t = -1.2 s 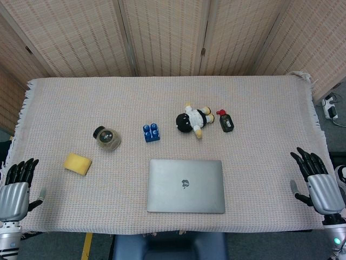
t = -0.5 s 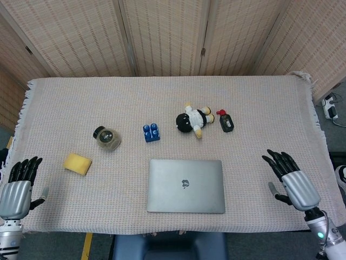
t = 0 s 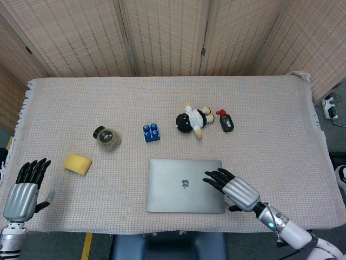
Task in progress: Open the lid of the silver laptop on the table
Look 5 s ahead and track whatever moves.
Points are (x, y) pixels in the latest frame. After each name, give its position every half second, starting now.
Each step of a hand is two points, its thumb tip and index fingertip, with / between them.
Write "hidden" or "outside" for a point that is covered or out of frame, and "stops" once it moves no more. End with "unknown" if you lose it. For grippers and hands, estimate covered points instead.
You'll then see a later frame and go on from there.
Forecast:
silver laptop: (186, 186) (186, 186) (186, 186) (186, 185) (185, 181) (183, 174) (181, 166) (180, 162) (180, 160) stops
blue toy block: (151, 133) (151, 133) (151, 133) (151, 133) (151, 133) (151, 133) (151, 131) (150, 127) (150, 125) stops
left hand: (53, 190)/(51, 161) (53, 193)/(51, 164) (53, 194)/(51, 165) (52, 194)/(49, 165) (53, 193)/(49, 165) (61, 194)/(61, 166) (87, 198)/(93, 172) (115, 199)/(130, 176) (136, 196)/(152, 178) (143, 194)/(158, 178) (144, 194)/(159, 179)
right hand: (223, 201)/(203, 179) (198, 212)/(175, 192) (189, 214)/(166, 196) (187, 213)/(164, 194) (186, 208)/(164, 191) (183, 200)/(163, 186) (180, 189)/(161, 174) (176, 180)/(158, 164) (175, 177)/(157, 160) (176, 177)/(159, 161) (178, 171)/(162, 153)

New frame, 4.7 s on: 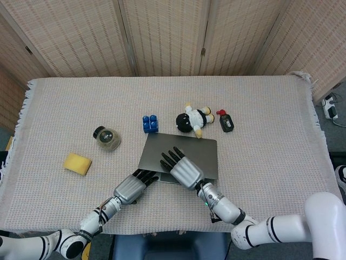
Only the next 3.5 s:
silver laptop: (180, 159) (180, 157) (181, 155) (182, 147) (183, 142) stops
left hand: (144, 194)/(158, 178) (145, 195)/(159, 179) (146, 195)/(160, 180) (146, 195)/(161, 180) (146, 195)/(161, 180) (146, 195)/(161, 179) (130, 187)/(144, 169) (107, 176)/(118, 155)
right hand: (176, 178)/(160, 161) (180, 164)/(166, 143) (189, 139)/(180, 112) (200, 117)/(191, 92) (207, 107)/(200, 82) (208, 105)/(200, 81) (220, 115)/(210, 90) (240, 129)/(229, 103)

